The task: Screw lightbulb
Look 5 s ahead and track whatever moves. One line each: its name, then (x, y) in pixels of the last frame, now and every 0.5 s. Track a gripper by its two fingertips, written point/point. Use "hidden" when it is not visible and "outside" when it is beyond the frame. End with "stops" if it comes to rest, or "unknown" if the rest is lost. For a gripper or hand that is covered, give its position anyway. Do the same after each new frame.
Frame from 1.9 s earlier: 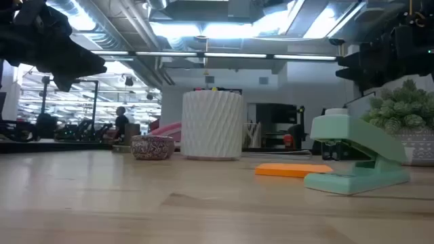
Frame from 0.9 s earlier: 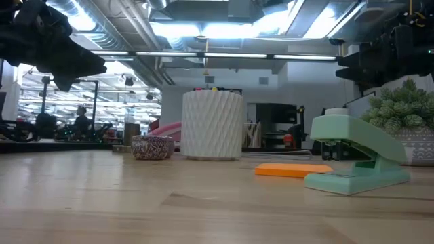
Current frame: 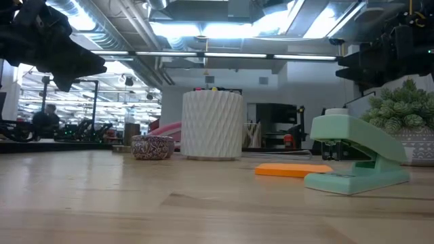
robot's left gripper: (106, 69)/(104, 63) (108, 61)/(107, 54) (114, 46)/(113, 38) (122, 58)/(125, 54) (110, 102)/(116, 100) (104, 116)/(117, 115) (113, 124)/(126, 124) (119, 132)/(132, 134) (128, 133)/(140, 137) (135, 139)/(147, 143) (139, 138)/(148, 141)

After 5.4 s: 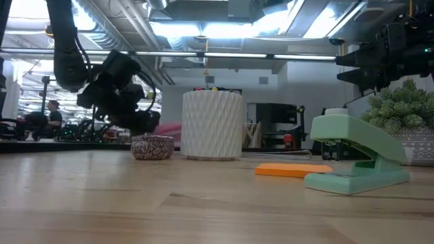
brass lamp socket: (137, 129) (137, 97) (138, 57) (141, 28) hidden (190, 17) (194, 61) (207, 107) (216, 122) (213, 128) (214, 138)
white power cord with switch: hidden (153, 135) (147, 129) (138, 113) (146, 93) (100, 108) (84, 143) (143, 150) (200, 148) (204, 151) (204, 152)
robot's left gripper: (140, 128)/(149, 130) (137, 96)/(146, 97) (134, 55)/(143, 51) (147, 16)/(150, 5) outside outside (210, 63)/(210, 43) (211, 117)/(217, 106) (219, 126)/(226, 120) (218, 133)/(222, 132) (220, 141)/(224, 143)
robot's right gripper: (336, 64)/(338, 78) (336, 64)/(338, 78) (336, 64)/(338, 78) (336, 64)/(338, 78) (336, 61)/(337, 75) (336, 60)/(337, 75) (336, 59)/(337, 74) (336, 59)/(337, 74) (336, 59)/(337, 74) (341, 49)/(335, 70) (343, 33)/(335, 57)

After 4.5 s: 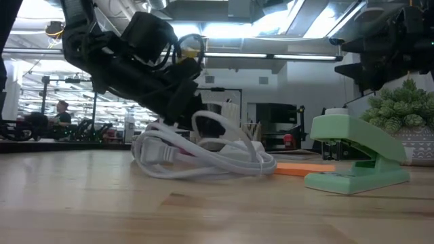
brass lamp socket: (213, 128) (214, 138) (218, 138) (223, 139) (228, 139) (227, 139) (225, 139) stops
robot's left gripper: (218, 133)/(222, 132) (220, 141)/(224, 143) (242, 144)/(250, 148) (240, 139)/(252, 141) (239, 117)/(251, 119) (228, 109)/(238, 110) (237, 90)/(250, 88) (233, 87)/(245, 85) (229, 95)/(240, 94) stops
robot's right gripper: (341, 49)/(335, 70) (343, 33)/(335, 57) (342, 35)/(335, 58) (338, 42)/(335, 62) (329, 39)/(335, 54) (313, 40)/(324, 45) (301, 71)/(311, 71) (315, 115)/(323, 112) (331, 140)/(337, 138) (339, 155)/(342, 150) (343, 158)/(345, 155)

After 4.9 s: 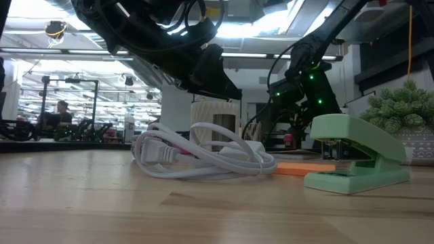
white light bulb: hidden hidden hidden (335, 114) (307, 102) (300, 94) (299, 116) (295, 139) (285, 143) (277, 141) (277, 141)
robot's left gripper: (228, 97)/(239, 96) (228, 97)/(239, 96) (228, 96)/(239, 96) (224, 63)/(235, 57) (201, 33)/(208, 22) (191, 40)/(199, 28) (192, 63)/(201, 55) stops
robot's right gripper: (343, 158)/(345, 155) (344, 157)/(343, 153) (344, 146)/(340, 141) (329, 121)/(327, 117) (294, 107)/(291, 103) (294, 99)/(283, 93) (304, 131)/(287, 124) (301, 158)/(282, 151) (285, 157)/(266, 147) (279, 155)/(260, 144) (279, 155)/(260, 145)

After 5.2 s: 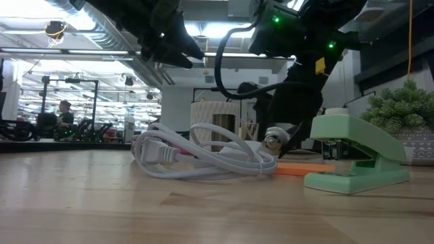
white light bulb: (277, 142) (274, 141) (270, 143) stops
robot's left gripper: (192, 66)/(201, 57) (192, 65)/(201, 56) (192, 66)/(201, 57) (192, 66)/(201, 56) (192, 65)/(201, 56) (192, 65)/(201, 56) (191, 69)/(203, 57) (226, 77)/(239, 57) (234, 85)/(246, 66) (231, 90)/(243, 74) (230, 90)/(241, 78)
robot's right gripper: (278, 155)/(259, 144) (275, 154)/(257, 143) (275, 155)/(257, 143) (281, 160)/(247, 135) (297, 150)/(268, 132) (349, 155)/(318, 143) (352, 142)/(324, 138) (309, 85)/(291, 83) (277, 66)/(273, 69) (271, 65)/(270, 70) (280, 72)/(278, 77)

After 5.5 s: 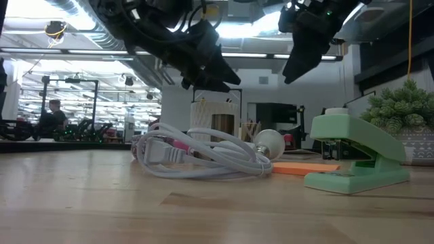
white light bulb: (269, 146) (269, 146) (269, 146) (268, 146) (268, 146) (268, 146) (268, 146) (268, 145) (262, 138) (246, 122) (236, 109)
robot's left gripper: (230, 90)/(239, 82) (220, 90)/(229, 82) (199, 103)/(205, 98) (196, 105)/(201, 102) (197, 105)/(200, 103) (198, 104)/(199, 103) (198, 104)/(199, 103) (198, 104)/(199, 103) (198, 104)/(199, 104) (196, 103)/(199, 105) (180, 78)/(183, 81)
robot's right gripper: (284, 75)/(287, 82) (279, 73)/(292, 85) (267, 101)/(289, 112) (252, 107)/(284, 125) (246, 133)/(277, 152) (248, 143)/(279, 160) (248, 144)/(278, 160) (254, 148)/(276, 157) (250, 145)/(271, 153) (232, 124)/(253, 131) (219, 103)/(240, 109)

